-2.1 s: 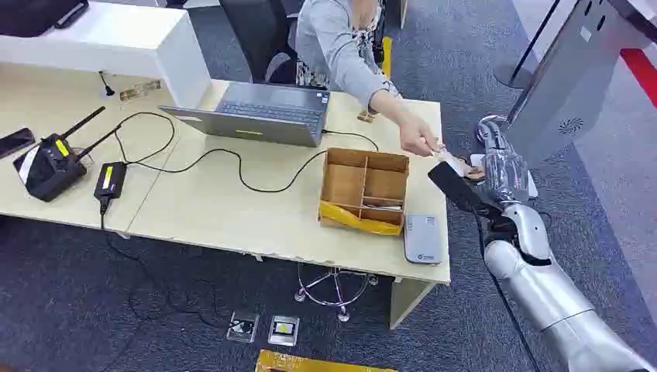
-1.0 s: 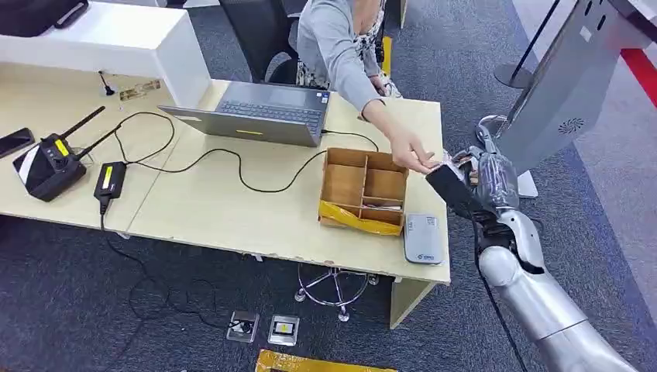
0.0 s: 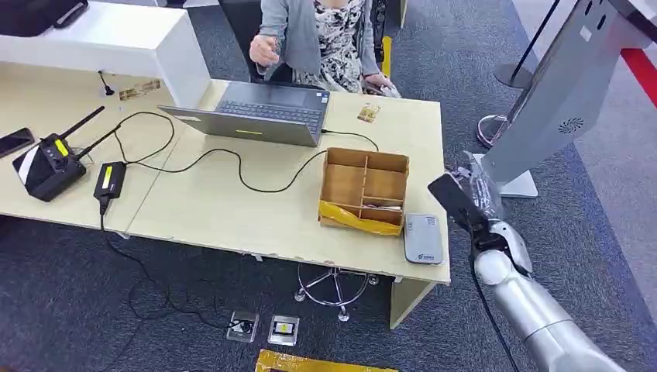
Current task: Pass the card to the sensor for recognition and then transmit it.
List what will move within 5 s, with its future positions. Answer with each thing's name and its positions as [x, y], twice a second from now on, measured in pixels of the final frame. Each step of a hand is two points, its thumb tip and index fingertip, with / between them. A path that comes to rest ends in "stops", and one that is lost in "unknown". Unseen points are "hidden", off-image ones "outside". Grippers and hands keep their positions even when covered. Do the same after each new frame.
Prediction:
tan and white printed card: [451, 181] hidden hidden [431, 242] [428, 237] [426, 204] [424, 171] [423, 145] hidden hidden [386, 113]
five-fingered robot hand: [451, 181]/[456, 172] [445, 203]/[451, 193] [440, 222]/[448, 212] [437, 231]/[447, 219] [436, 233]/[448, 220] [432, 202]/[438, 189] [427, 171]/[429, 158] [417, 144]/[417, 132] [392, 144]/[396, 125] [376, 159]/[384, 120] [360, 174]/[375, 117]
human hand on the left: [275, 43]/[277, 58] [230, 73]/[223, 82] [230, 74]/[223, 83] [232, 79]/[223, 86] [229, 79]/[222, 89] [278, 77]/[270, 92] [326, 75]/[319, 95] [372, 88]/[362, 113] [388, 135]/[367, 161] [382, 127]/[366, 144] [368, 97]/[360, 107]
human hand on the right: [371, 80]/[388, 90] [362, 82]/[380, 91] [372, 82]/[388, 90] [384, 89]/[397, 97] stops

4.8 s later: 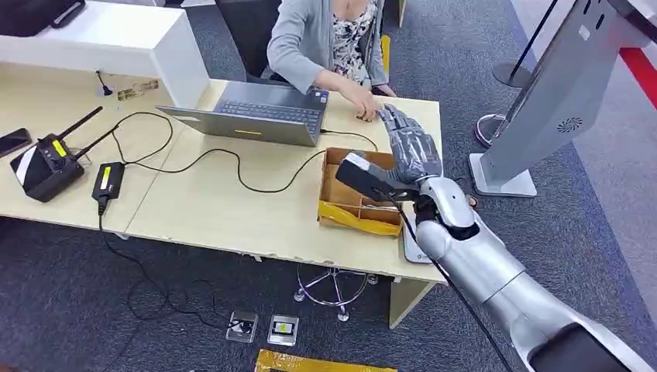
five-fingered robot hand: [368, 168]/[380, 111] [348, 184]/[369, 125] [352, 232]/[363, 171] [340, 254]/[347, 197] [339, 253]/[343, 201] [340, 250]/[343, 200] [350, 244]/[353, 194] [359, 236]/[363, 186] [358, 232]/[362, 183] [361, 232]/[365, 184] [366, 230]/[371, 183]
human hand on the left: [381, 107]/[373, 118] [349, 81]/[341, 90] [221, 82]/[210, 92] [223, 82]/[214, 95] stops

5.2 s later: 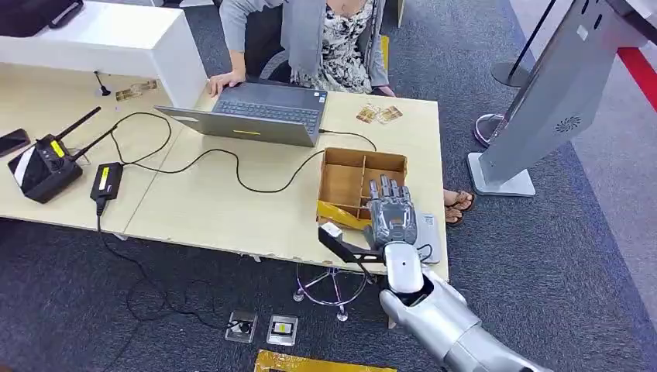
five-fingered robot hand: [368, 228]/[373, 182] [372, 224]/[375, 180] [372, 214]/[370, 201] [368, 215]/[366, 202] [365, 217]/[362, 202] [363, 219]/[362, 195] [361, 221]/[363, 185] [364, 223]/[368, 179] [374, 223]/[378, 179] [374, 221]/[377, 188] [374, 218]/[376, 197]

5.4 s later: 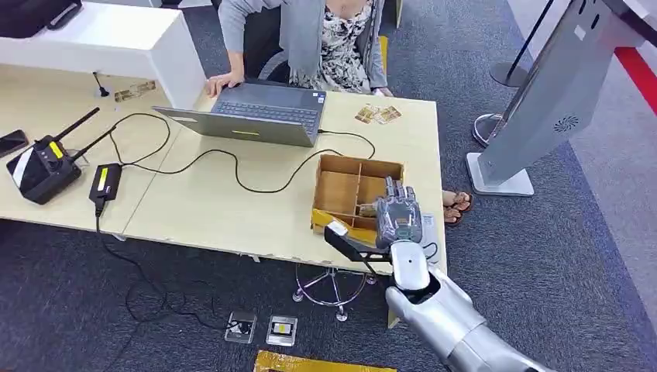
olive printed card: [370, 210] [366, 211] [363, 212] [359, 214] [366, 200] [373, 181] [377, 149] [375, 146] [370, 134] [365, 127] [361, 122]
five-fingered robot hand: [375, 217]/[375, 204] [370, 218]/[369, 206] [366, 220]/[363, 207] [361, 221]/[357, 209] [369, 208]/[367, 193] [376, 189]/[377, 172] [382, 156]/[384, 136] [378, 155]/[381, 133] [366, 152]/[377, 122] [431, 164]/[451, 140] [515, 180]/[546, 167]
human hand on the left: [225, 84]/[215, 97] [225, 84]/[215, 97] [225, 84]/[215, 97] [225, 84]/[215, 97] [257, 59]/[245, 71] [306, 52]/[287, 70] [392, 111]/[357, 151] [380, 125]/[366, 162] [375, 119]/[363, 147] [348, 107]/[338, 128] [317, 93]/[307, 109]

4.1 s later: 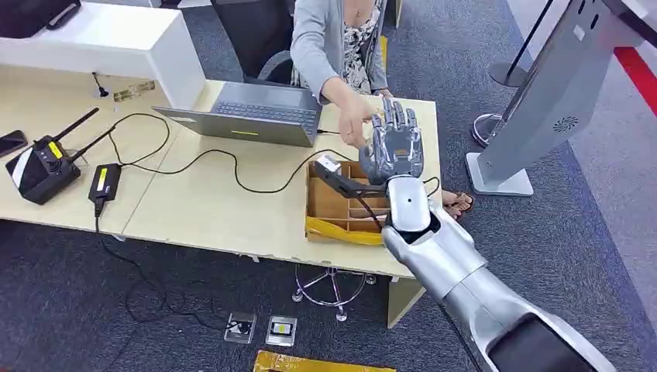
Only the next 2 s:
olive printed card: [369, 132] [365, 126] [361, 120] stops
five-fingered robot hand: [363, 151]/[376, 119] [448, 167]/[470, 146] [532, 183]/[564, 172] [583, 192]/[621, 188] outside
human hand on the left: [374, 118]/[362, 144] [342, 104]/[332, 124] [310, 91]/[301, 105] [291, 82]/[283, 94] [289, 82]/[285, 96]

